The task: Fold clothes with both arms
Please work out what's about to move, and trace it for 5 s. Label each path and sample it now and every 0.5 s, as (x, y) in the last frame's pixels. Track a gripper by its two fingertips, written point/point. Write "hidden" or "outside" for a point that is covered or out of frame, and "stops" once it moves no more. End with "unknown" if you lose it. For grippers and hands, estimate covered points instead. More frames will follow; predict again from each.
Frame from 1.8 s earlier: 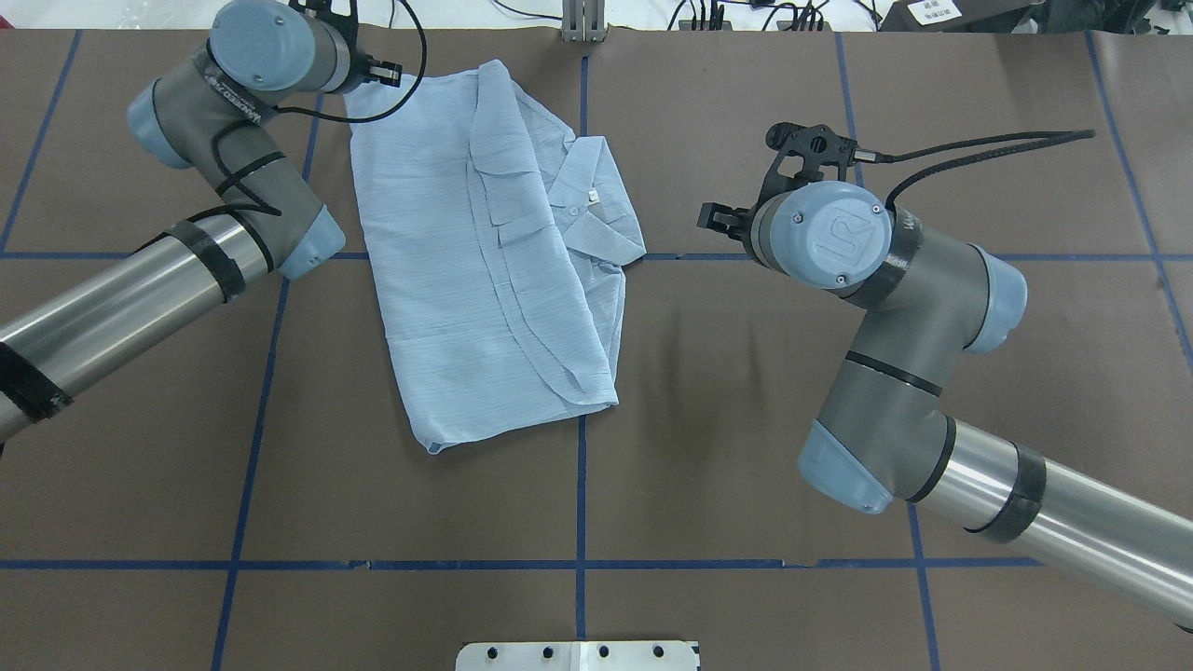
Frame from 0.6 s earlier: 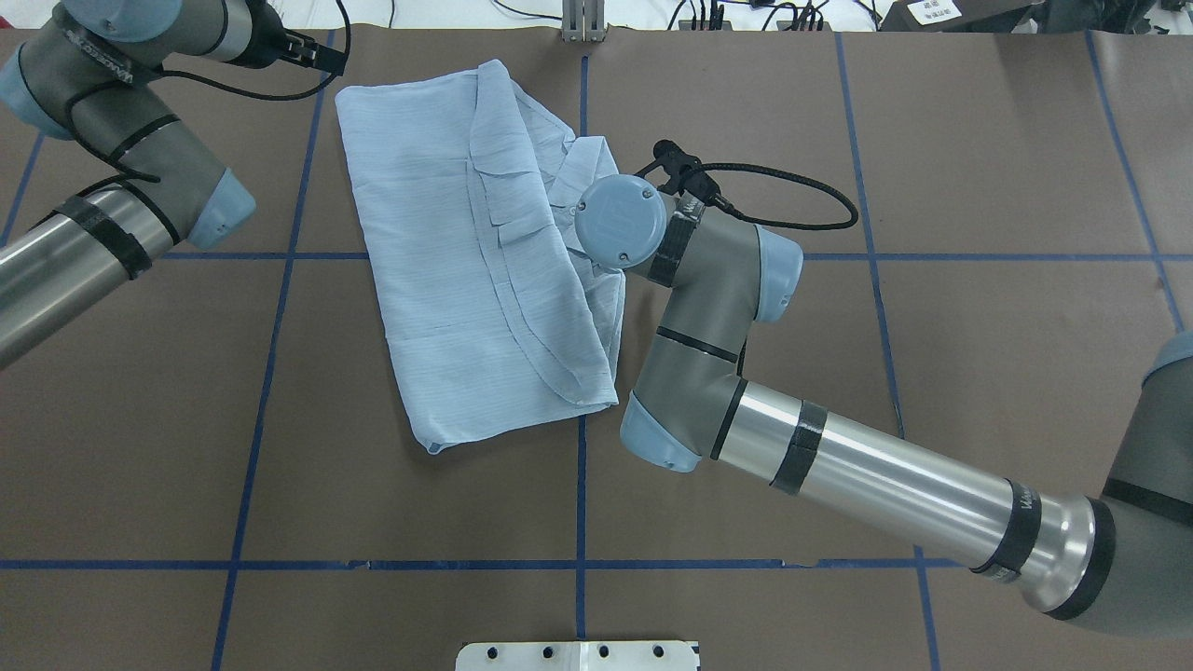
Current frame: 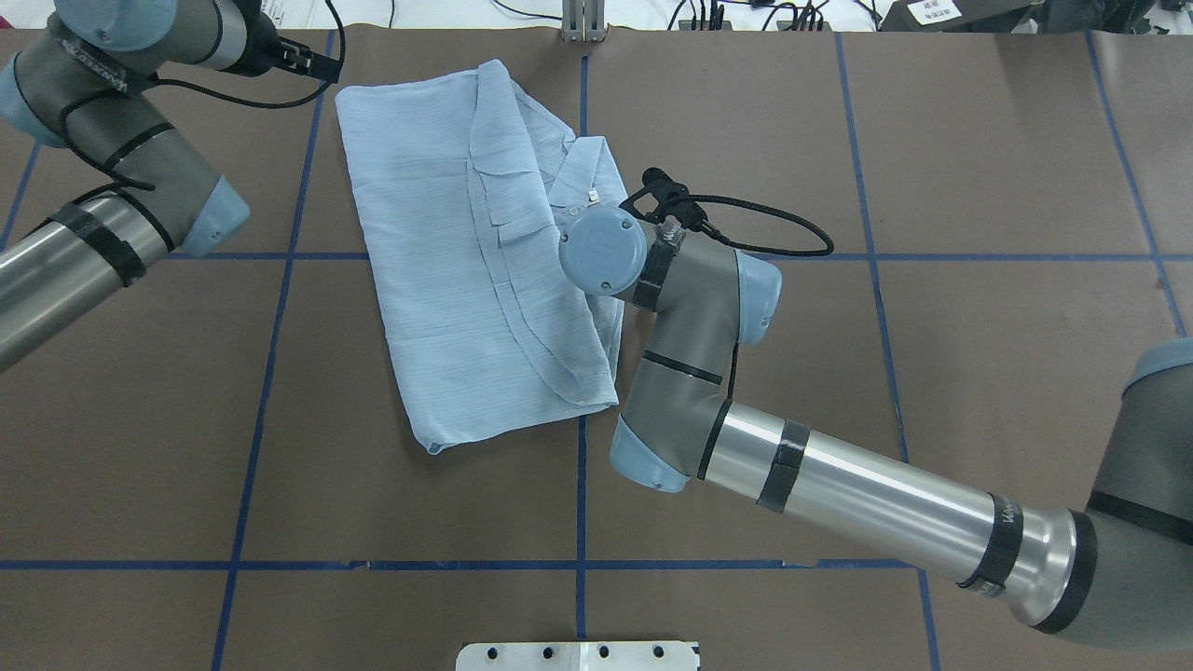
light blue shirt: (488, 259) (488, 259) (488, 259) (488, 259) (488, 259) (488, 259) (523, 273) (572, 292) (585, 296) stops
robot's left gripper: (274, 47)/(335, 71) (271, 50)/(333, 74) (270, 53)/(331, 77) (267, 57)/(328, 81) (266, 58)/(327, 82) (267, 59)/(327, 83) (271, 63)/(331, 86) (293, 86)/(352, 109) (323, 117)/(380, 136) (329, 123)/(385, 142) (324, 127)/(380, 146)
robot's right gripper: (613, 242)/(653, 281) (614, 250)/(648, 282) (607, 244)/(639, 275) (605, 244)/(639, 274) (610, 250)/(633, 268) (623, 258)/(625, 259) (653, 268)/(654, 268) (716, 318)/(717, 318) (714, 303)/(738, 312) (637, 313)/(705, 328) (589, 344)/(656, 347)

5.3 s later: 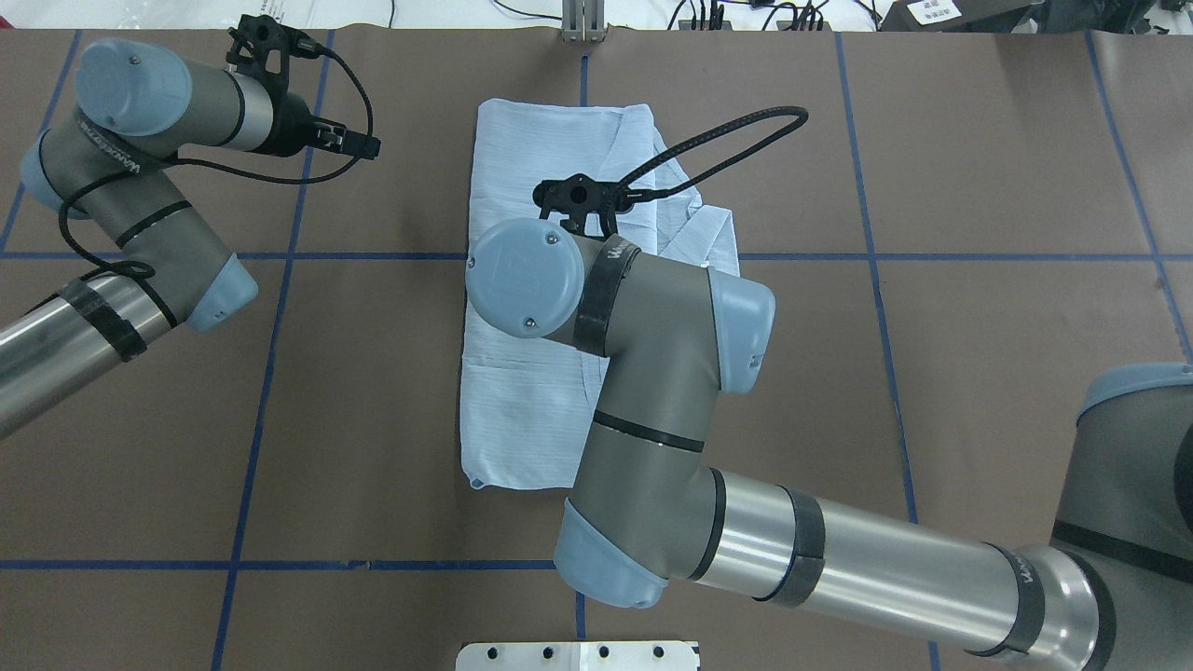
robot's right gripper: (570, 298)/(639, 302) (566, 236)/(642, 233) (602, 314)/(669, 284) (588, 376)/(645, 336) (570, 403)/(626, 364) (584, 426)/(638, 386) (604, 427)/(655, 387) (630, 413)/(675, 376) (672, 390)/(683, 381) (681, 381)/(681, 381) (631, 388)/(665, 367)

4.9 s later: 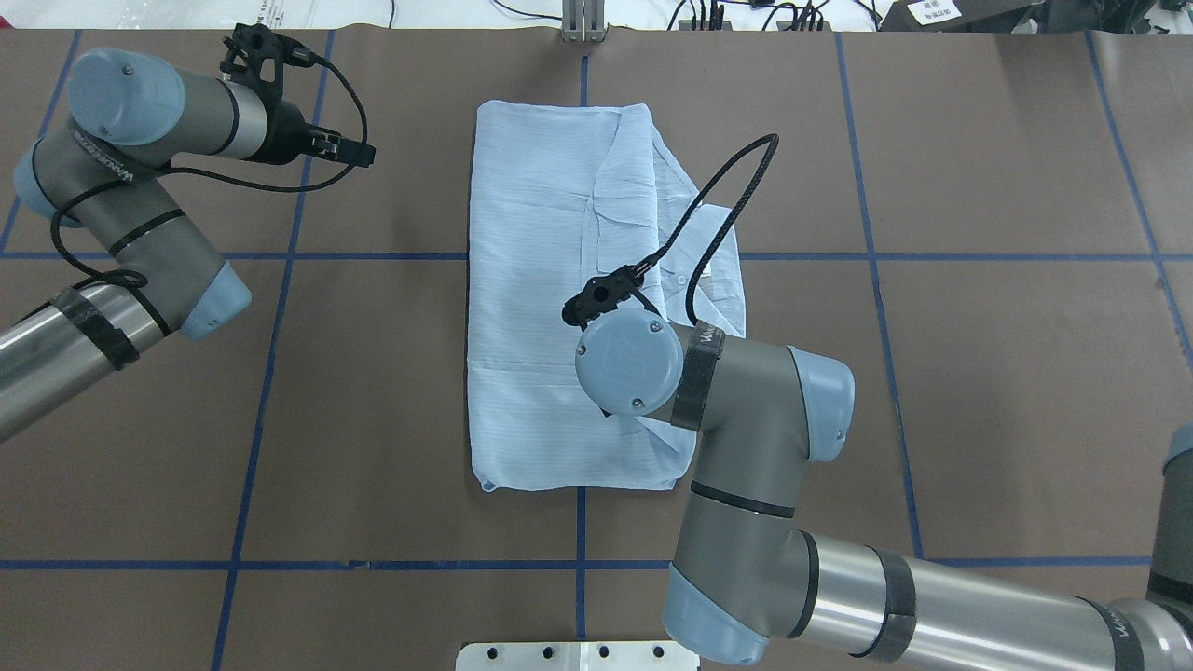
robot's right gripper: (649, 384)/(670, 371) (616, 397)/(654, 367) (623, 420)/(653, 389) (633, 421)/(645, 409) (667, 389)/(667, 388) (737, 406)/(738, 406) (713, 425)/(751, 425) (664, 362)/(736, 349) (641, 373)/(698, 345) (653, 384)/(702, 351) (725, 315)/(770, 281)

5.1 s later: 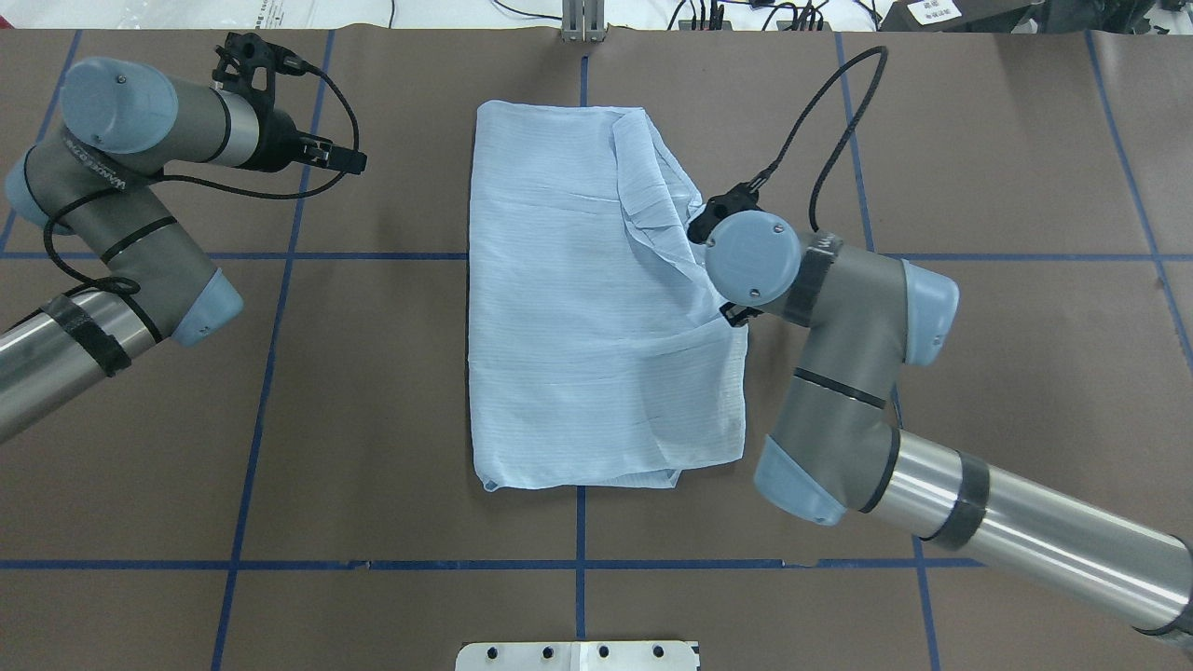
robot's left gripper: (307, 144)/(364, 163) (311, 144)/(367, 162) (316, 145)/(371, 162) (314, 150)/(370, 166) (306, 162)/(361, 175) (294, 171)/(349, 184) stops
robot's right gripper: (757, 308)/(803, 274) (811, 319)/(879, 288) (687, 259)/(756, 235) (617, 237)/(674, 210) (625, 268)/(663, 235) (639, 269)/(658, 249) (644, 253)/(660, 235) (637, 258)/(654, 241) (644, 257)/(650, 251) (657, 245)/(657, 245) (731, 231)/(731, 231)

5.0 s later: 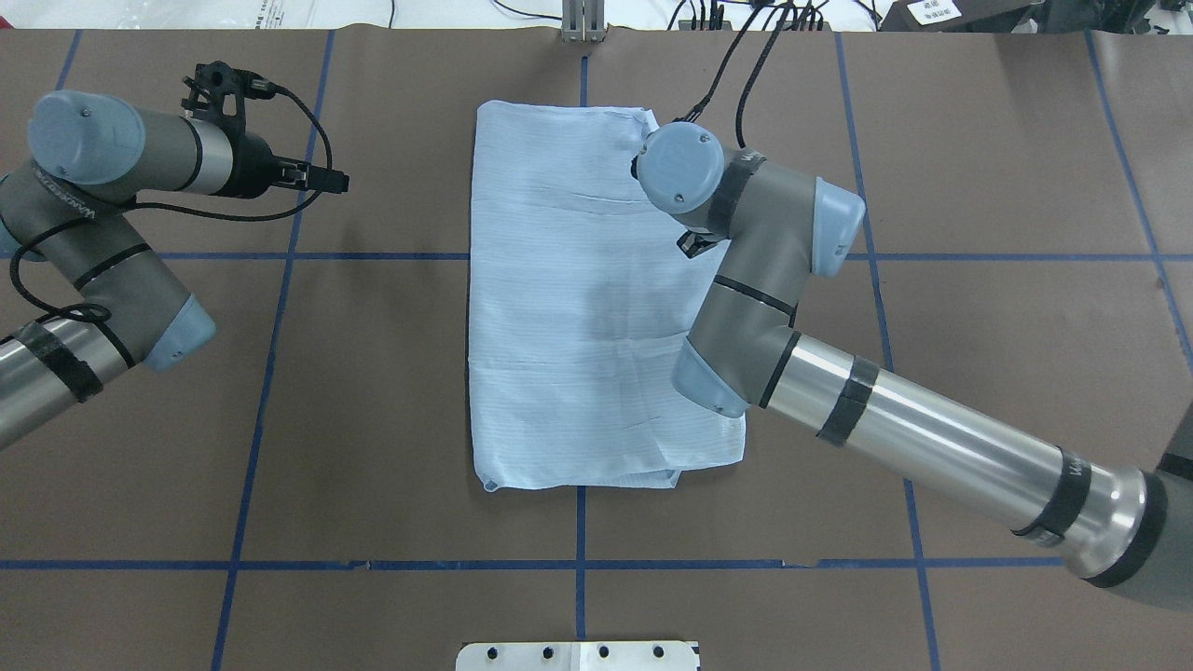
robot's left gripper: (291, 173)/(347, 184) (295, 170)/(350, 181) (324, 178)/(378, 187) (413, 284)/(475, 290) (455, 405)/(523, 408) (462, 440)/(523, 444) (488, 443)/(498, 444) (492, 433)/(492, 433) stops
robot's right gripper: (732, 231)/(732, 231) (759, 242)/(762, 241) (716, 225)/(764, 212) (759, 243)/(831, 245) (786, 252)/(859, 262) (786, 252)/(859, 263) (783, 254)/(855, 265) (736, 302)/(805, 329) (687, 400)/(737, 442) (651, 438)/(700, 488) (627, 443)/(673, 494)

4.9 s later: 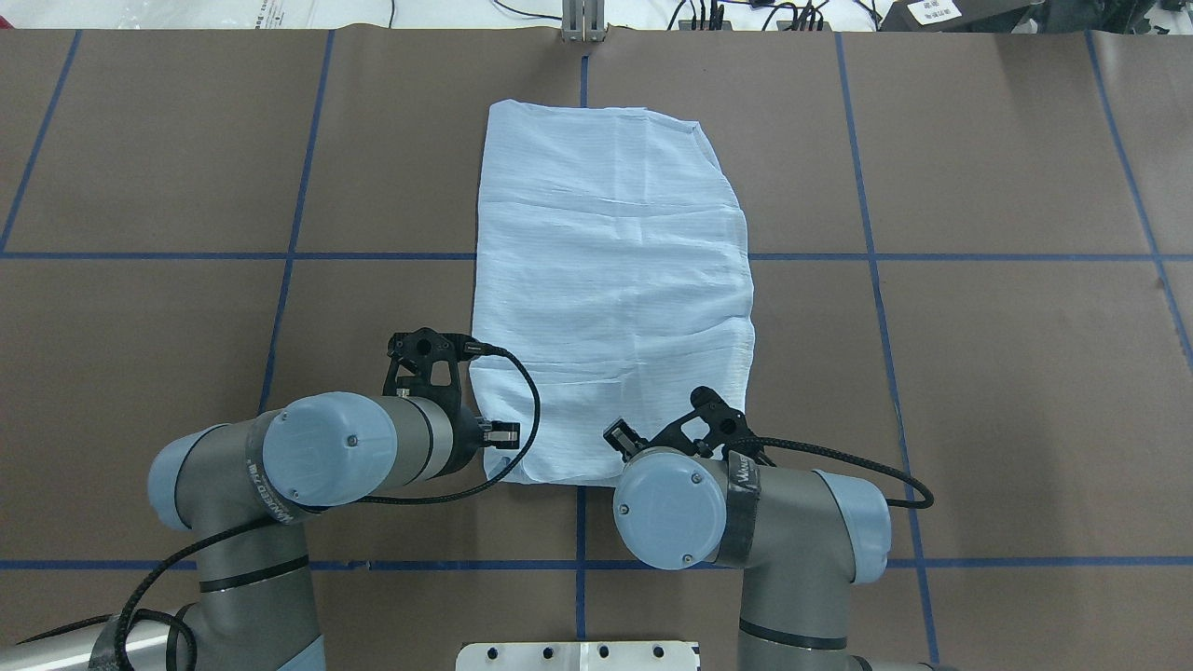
light blue shirt: (610, 298) (610, 298) (610, 298) (610, 297) (611, 292) (606, 319) (594, 343) (585, 301) (577, 286) (575, 281) (575, 276)
robot's left gripper: (494, 429)/(495, 429) (495, 428)/(495, 428) (495, 428)/(495, 428) (497, 428)/(497, 428) (504, 429)/(504, 429) (503, 438)/(503, 438) (483, 441)/(484, 441) (465, 278)/(465, 278) (478, 195)/(478, 195) (478, 186)/(478, 186) (438, 162)/(480, 168)
robot's right gripper: (632, 445)/(679, 496) (624, 438)/(667, 486) (631, 440)/(660, 474) (641, 435)/(654, 451) (651, 420)/(651, 421) (661, 441)/(661, 442) (674, 437)/(675, 438) (646, 329)/(647, 329) (628, 221)/(628, 221) (614, 167)/(625, 176) (591, 126)/(640, 161)

